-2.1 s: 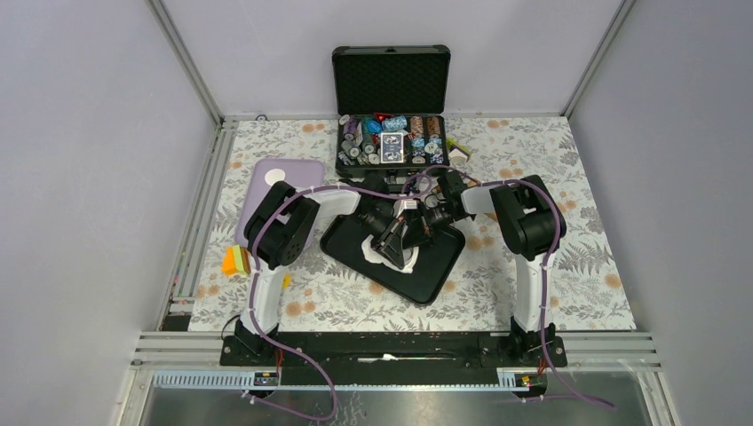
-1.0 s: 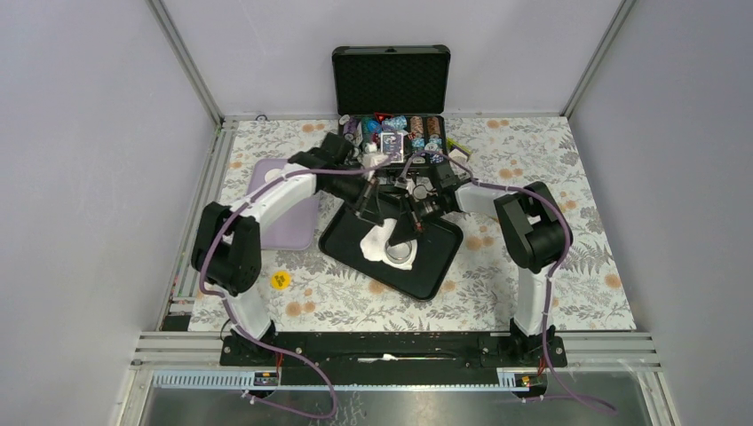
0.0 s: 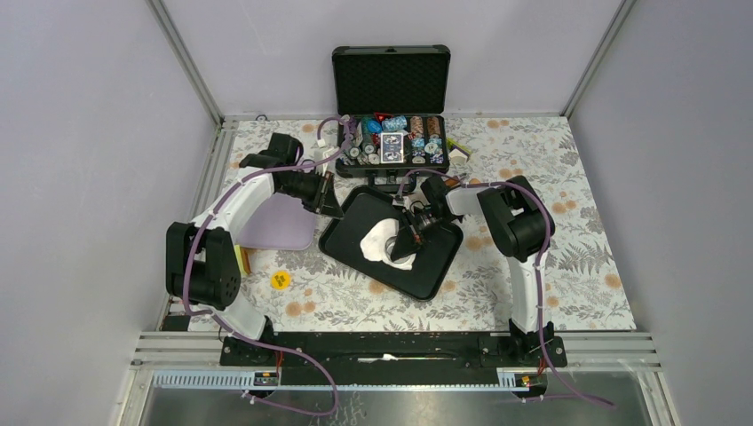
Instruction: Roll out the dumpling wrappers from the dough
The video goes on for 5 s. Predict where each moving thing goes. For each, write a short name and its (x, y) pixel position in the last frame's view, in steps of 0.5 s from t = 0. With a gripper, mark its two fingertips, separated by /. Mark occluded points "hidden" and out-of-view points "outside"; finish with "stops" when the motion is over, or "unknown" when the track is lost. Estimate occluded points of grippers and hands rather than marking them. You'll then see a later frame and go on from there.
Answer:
robot's left gripper: (343, 216)/(344, 216) (342, 216)/(343, 216) (341, 215)/(342, 216) (333, 202)/(341, 205) (343, 200)/(354, 202) (344, 204)/(348, 205) stops
robot's right gripper: (391, 259)/(391, 259) (392, 261)/(392, 261) (391, 261)/(392, 261) (386, 226)/(391, 220) (400, 256)/(399, 227) (397, 263)/(393, 232) (396, 261)/(392, 231) (401, 263)/(393, 234) stops

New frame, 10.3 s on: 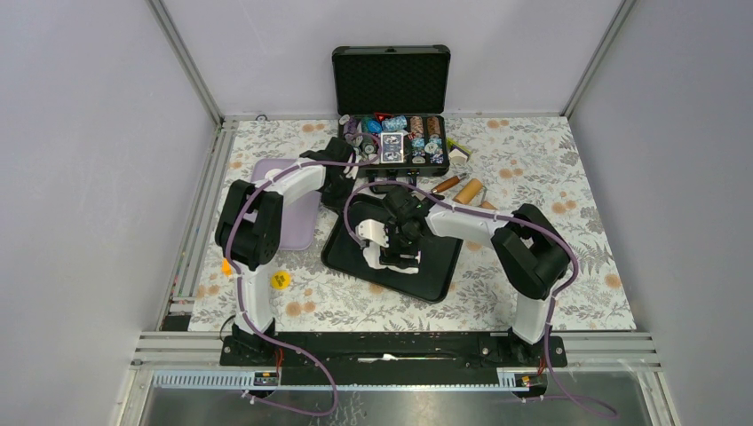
metal scraper with wooden handle: (433, 192) (433, 192) (433, 192) (433, 192) (433, 192) (432, 192) (435, 187) (452, 181) (458, 182) (442, 199) (429, 209)
wooden dough roller: (485, 206) (485, 206) (485, 206) (485, 206) (485, 206) (487, 210) (499, 226) (511, 241) (519, 251) stops
robot's left gripper: (343, 214)/(344, 215) (343, 215)/(344, 215) (344, 215)/(345, 215) (331, 201)/(358, 210) (307, 201)/(333, 210) (308, 203)/(333, 212) (308, 201)/(333, 211) (320, 171)/(344, 184) (354, 143)/(376, 160) (401, 160)/(418, 177) (408, 183)/(424, 198)
robot's right gripper: (402, 267)/(400, 244) (401, 268)/(399, 243) (392, 254)/(391, 224) (437, 196)/(447, 168) (451, 179)/(456, 160) (452, 194)/(455, 176) (455, 194)/(455, 188) (479, 187)/(478, 179) (503, 176)/(501, 167) (473, 194)/(470, 184) (462, 204)/(461, 195)

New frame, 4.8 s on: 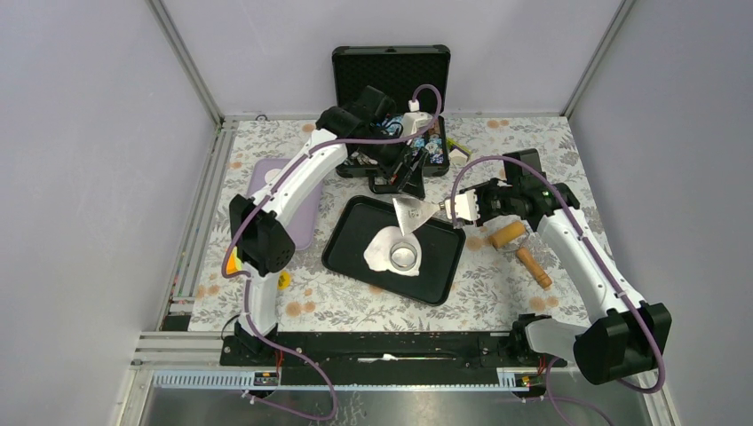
metal scraper with wooden handle: (431, 211) (426, 204) (422, 198) (401, 159) (416, 165) (419, 170) (423, 173) (429, 181) (451, 201) (448, 227) (437, 239)
robot's left gripper: (409, 180)/(425, 196) (408, 197)/(417, 208) (409, 206)/(409, 206) (384, 174)/(384, 174) (402, 183)/(402, 183) (404, 188)/(404, 188) (407, 188)/(407, 188) (389, 176)/(401, 182) (331, 177)/(357, 185) (323, 195)/(349, 201) (332, 206)/(353, 211)
robot's right gripper: (465, 204)/(463, 194) (460, 200)/(459, 190) (444, 197)/(454, 162) (449, 136)/(452, 131) (419, 165)/(414, 160) (422, 166)/(419, 160) (430, 158)/(429, 156) (429, 169)/(428, 165) (444, 183)/(448, 173) (435, 240)/(437, 230) (423, 242)/(424, 233)

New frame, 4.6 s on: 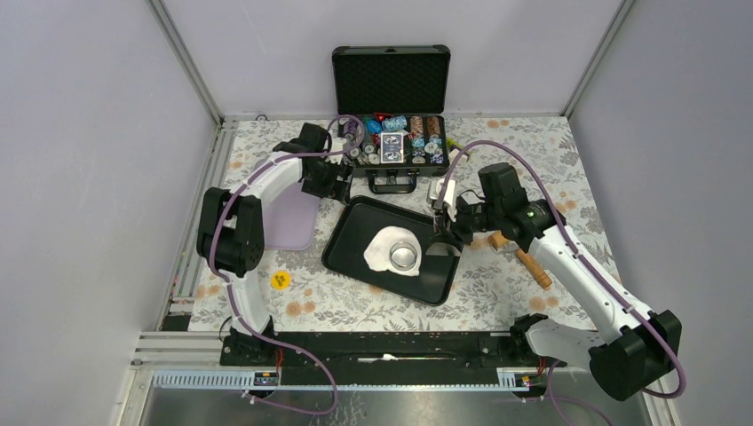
metal scraper with wooden handle: (445, 234) (436, 240) (433, 244) (433, 247) (433, 246) (433, 246) (434, 245) (434, 244) stops
robot's left gripper: (324, 196)/(348, 202) (335, 209)/(356, 214) (340, 211)/(357, 215) (341, 212)/(356, 215) (342, 212)/(355, 215) (343, 212)/(354, 215) stops
robot's right gripper: (431, 238)/(432, 228) (421, 242)/(423, 233) (419, 247)/(421, 238) (419, 248)/(421, 239) (420, 247)/(422, 238) (420, 248)/(422, 239) (421, 246)/(424, 237) stops

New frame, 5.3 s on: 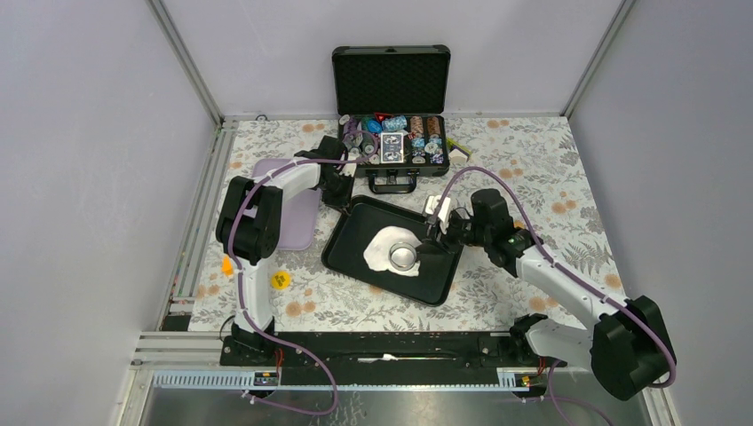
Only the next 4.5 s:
metal scraper with wooden handle: (434, 235) (426, 228) (419, 217) (410, 194) (425, 183) (429, 200) (425, 204) (426, 207) (433, 192) (448, 215)
robot's right gripper: (423, 238)/(426, 229) (416, 228)/(419, 219) (402, 215)/(405, 206) (386, 192)/(390, 185) (404, 161)/(410, 156) (418, 178)/(422, 178) (416, 184)/(420, 184) (417, 188)/(422, 187) (424, 165)/(430, 163) (440, 193)/(446, 192)

